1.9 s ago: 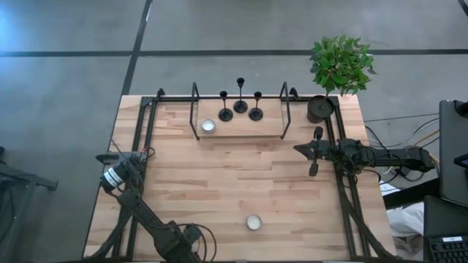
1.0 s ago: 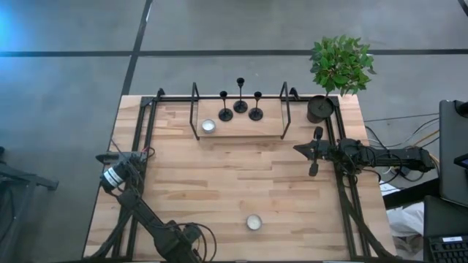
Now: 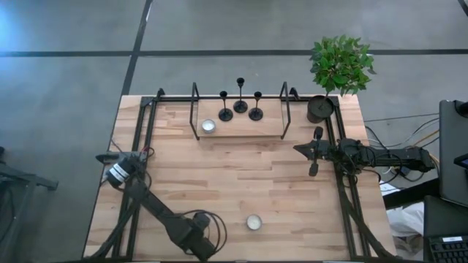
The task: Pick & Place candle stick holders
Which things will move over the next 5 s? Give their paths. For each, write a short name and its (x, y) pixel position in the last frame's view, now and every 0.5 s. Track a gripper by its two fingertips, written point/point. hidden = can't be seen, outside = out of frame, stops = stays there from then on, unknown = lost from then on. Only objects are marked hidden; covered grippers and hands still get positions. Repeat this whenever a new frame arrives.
silver tealight candle: hidden hidden hidden hidden (226, 160) (229, 155) (233, 148) (237, 140) (239, 136) stops
robot's left gripper: (193, 236)/(203, 246) (202, 226)/(213, 235) (214, 208)/(226, 215) (218, 183)/(230, 189) (222, 162)/(233, 168) (226, 148)/(238, 153) (231, 141)/(242, 147) (234, 134)/(244, 142) (235, 131)/(243, 141) (239, 130)/(243, 142) (241, 128)/(242, 140)

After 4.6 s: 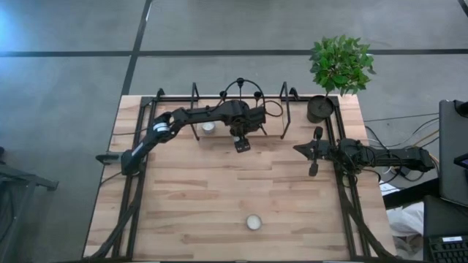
silver tealight candle: (238, 136) (238, 134) (237, 132) (236, 130) (237, 127) stops
robot's left gripper: (240, 130)/(243, 142) (241, 127)/(242, 140) (240, 124)/(241, 137) (241, 123)/(240, 135) (240, 120)/(240, 132) (241, 121)/(240, 133) (241, 119)/(241, 131) (243, 119)/(242, 131) (242, 120)/(241, 132) stops

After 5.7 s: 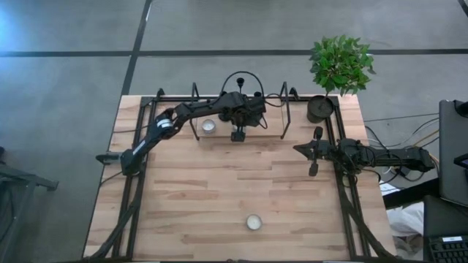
robot's left gripper: (243, 117)/(241, 133) (243, 114)/(241, 131) (245, 113)/(242, 130) (243, 115)/(243, 132) (244, 119)/(245, 137) (247, 132)/(249, 152) (247, 138)/(252, 158) (223, 147)/(223, 167) (206, 144)/(206, 164) (190, 141)/(190, 160) (183, 142)/(183, 161)

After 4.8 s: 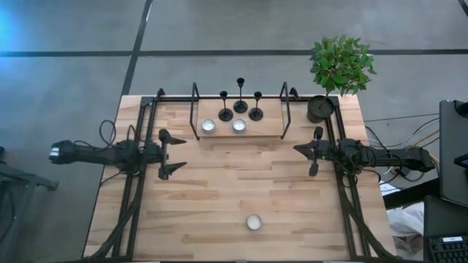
robot's right gripper: (293, 147)/(293, 147) (293, 147)/(293, 147) (293, 147)/(293, 147) (293, 147)/(293, 147) (293, 147)/(293, 147) (294, 146)/(294, 146) (289, 143)/(289, 143) (279, 168)/(279, 168) (274, 196)/(274, 195) (264, 210)/(261, 197) (258, 215)/(255, 199)

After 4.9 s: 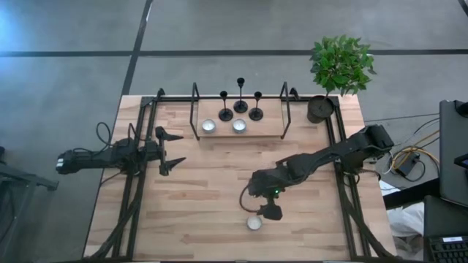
robot's right gripper: (258, 215)/(255, 199) (258, 218)/(256, 202) (258, 227)/(255, 210) (252, 230)/(249, 212) (255, 231)/(252, 214) (255, 231)/(252, 215) (254, 231)/(251, 215) (253, 227)/(251, 211) (253, 214)/(252, 200) (254, 208)/(254, 194) (254, 196)/(255, 182)

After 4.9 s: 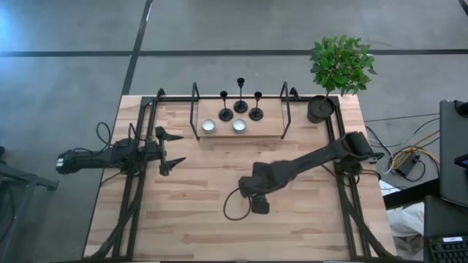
silver tealight candle: hidden hidden (267, 162) (269, 148) (269, 141) (270, 135) (270, 129) (269, 128) (269, 126) stops
robot's right gripper: (253, 199)/(254, 185) (258, 186)/(259, 172) (266, 170)/(269, 156) (267, 154)/(267, 141) (267, 145)/(268, 132) (269, 141)/(269, 129) (270, 139)/(269, 127) (266, 137)/(265, 125) (269, 134)/(269, 122) stops

